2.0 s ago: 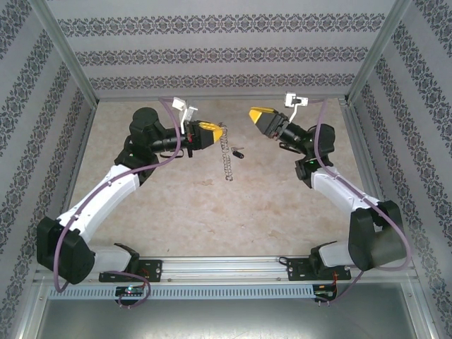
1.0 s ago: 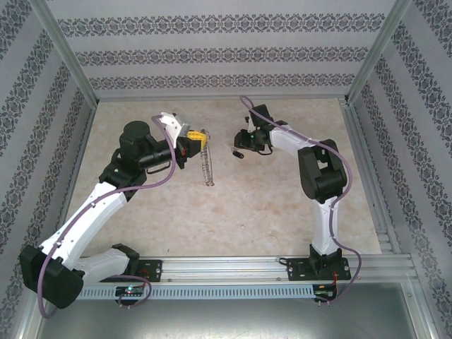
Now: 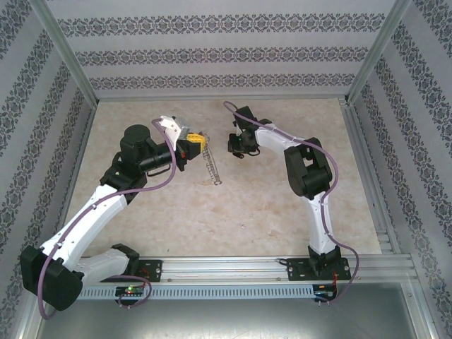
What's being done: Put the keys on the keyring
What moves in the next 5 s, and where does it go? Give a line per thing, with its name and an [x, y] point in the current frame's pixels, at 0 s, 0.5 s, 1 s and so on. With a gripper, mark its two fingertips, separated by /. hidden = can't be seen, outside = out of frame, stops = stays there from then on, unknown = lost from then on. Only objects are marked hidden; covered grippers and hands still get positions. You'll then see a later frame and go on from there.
large metal keyring with small rings: [210, 158] [209, 159] [207, 157] [202, 155] [223, 153] [225, 153] [226, 153] [228, 155] [229, 156] [231, 157] [226, 155]
key with black tag: [237, 153] [237, 153] [239, 155] [246, 135] [244, 133] [239, 138] [236, 143] stops
robot's left gripper: [205, 140]/[206, 140] [206, 141]/[206, 141] [205, 140]/[205, 140] [200, 139]/[200, 139] [214, 134]/[214, 134] [224, 131]/[224, 132] [226, 135]/[227, 135] stops
robot's right gripper: [232, 149]/[237, 150] [232, 150]/[236, 150] [235, 151]/[235, 151] [247, 131]/[247, 131] [245, 128]/[246, 128] [247, 132]/[247, 132] [236, 139]/[236, 138] [231, 136]/[231, 135] [231, 135]/[231, 134] [235, 135]/[235, 135] [237, 137]/[237, 137]

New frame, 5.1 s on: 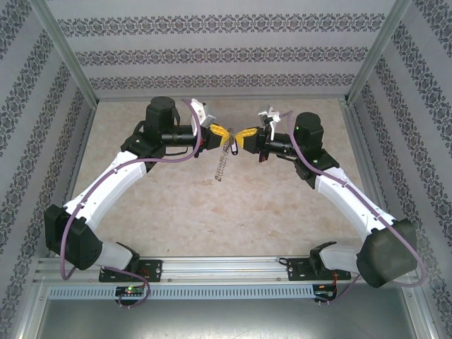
key with black tag: [234, 145] [236, 140] [241, 137] [239, 140] [236, 144] stops
robot's right gripper: [237, 137]/[237, 137] [235, 134]/[236, 133] [244, 131]/[244, 131] [246, 139]/[246, 139] [237, 141]/[237, 141] [235, 137]/[235, 137] [235, 136]/[235, 135] [236, 134]/[237, 134] [238, 136]/[238, 135] [237, 136]/[238, 135] [235, 139]/[235, 139]

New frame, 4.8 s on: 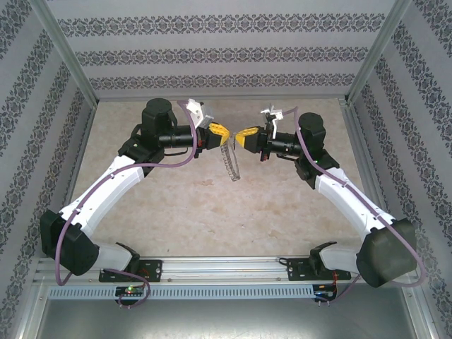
large metal keyring with small rings: [230, 155] [229, 156] [229, 157] [230, 157] [231, 158] [230, 158] [228, 156] [229, 150] [234, 143] [234, 147] [229, 150]
robot's left gripper: [229, 134]/[229, 135] [229, 133]/[229, 133] [230, 134]/[230, 134] [231, 134]/[231, 134] [231, 134]/[231, 134] [231, 134]/[232, 134] [231, 133]/[231, 133] [223, 122]/[227, 131] [216, 124]/[221, 136] [224, 132]/[225, 141] [228, 133]/[228, 140]
robot's right gripper: [236, 137]/[237, 137] [234, 140]/[234, 140] [241, 140]/[243, 134] [240, 141]/[241, 134] [238, 140]/[239, 131] [232, 140]/[233, 132] [232, 136]/[232, 136] [238, 131]/[238, 131] [239, 127]/[239, 127] [237, 132]/[237, 132] [233, 135]/[233, 135]

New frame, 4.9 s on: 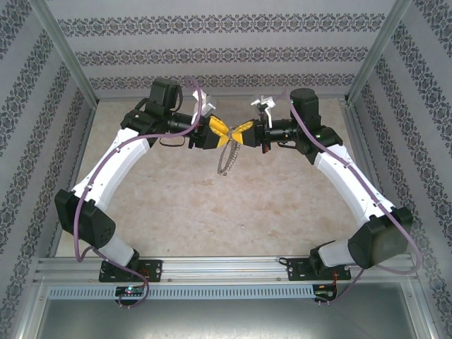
robot's left gripper: [228, 132]/[228, 140] [229, 135]/[229, 137] [230, 135]/[230, 135] [232, 136]/[232, 136] [232, 132]/[232, 132] [232, 128]/[232, 129] [232, 127]/[232, 127] [233, 127]/[233, 127] [233, 129]/[233, 129] [233, 126]/[233, 126] [233, 123]/[233, 123]
robot's right gripper: [233, 135]/[233, 135] [232, 136]/[232, 136] [232, 136]/[232, 136] [239, 135]/[241, 127] [247, 142]/[249, 134] [239, 144]/[241, 136] [235, 138]/[235, 138] [237, 145]/[237, 145] [231, 152]/[232, 149] [249, 142]/[251, 135] [242, 130]/[244, 124]

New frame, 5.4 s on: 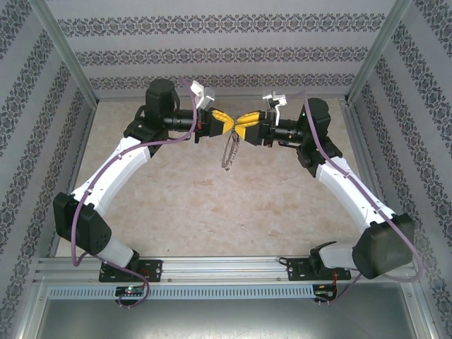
large metal keyring with small rings: [231, 143] [230, 147] [229, 147] [228, 147] [229, 149] [224, 154] [220, 154] [220, 153] [222, 151] stops
key with black tag: [237, 136] [237, 137] [236, 138] [232, 139] [231, 141] [229, 142] [227, 143] [228, 143] [229, 143] stops
robot's left gripper: [233, 124]/[233, 124] [233, 123]/[233, 123] [212, 107]/[215, 118] [214, 121]/[215, 131] [214, 124]/[215, 132] [220, 129]/[220, 136] [223, 133]/[223, 135] [223, 135]/[223, 135] [225, 134]/[225, 135] [225, 130]/[225, 130] [225, 128]/[225, 128]
robot's right gripper: [236, 128]/[238, 122] [236, 125]/[236, 124] [235, 128]/[235, 128] [229, 130]/[229, 130] [225, 132]/[225, 132] [224, 132]/[224, 132] [223, 133]/[224, 132] [224, 134]/[227, 126] [240, 132]/[243, 122] [233, 145]/[234, 135] [226, 142]/[226, 142]

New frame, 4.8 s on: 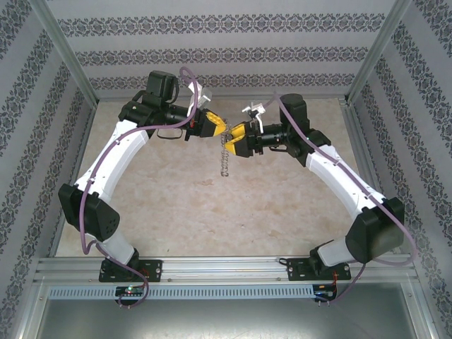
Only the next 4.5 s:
large metal keyring with small rings: [225, 149] [224, 149] [221, 145] [221, 144] [224, 143] [221, 141] [222, 143] stops
robot's right gripper: [226, 146]/[226, 138] [224, 143]/[224, 143] [224, 149]/[224, 143] [238, 130]/[240, 123] [244, 116]/[246, 113] [236, 122]/[237, 119] [234, 123]/[236, 120] [236, 117]/[236, 117] [242, 113]/[243, 111] [238, 123]/[239, 118]

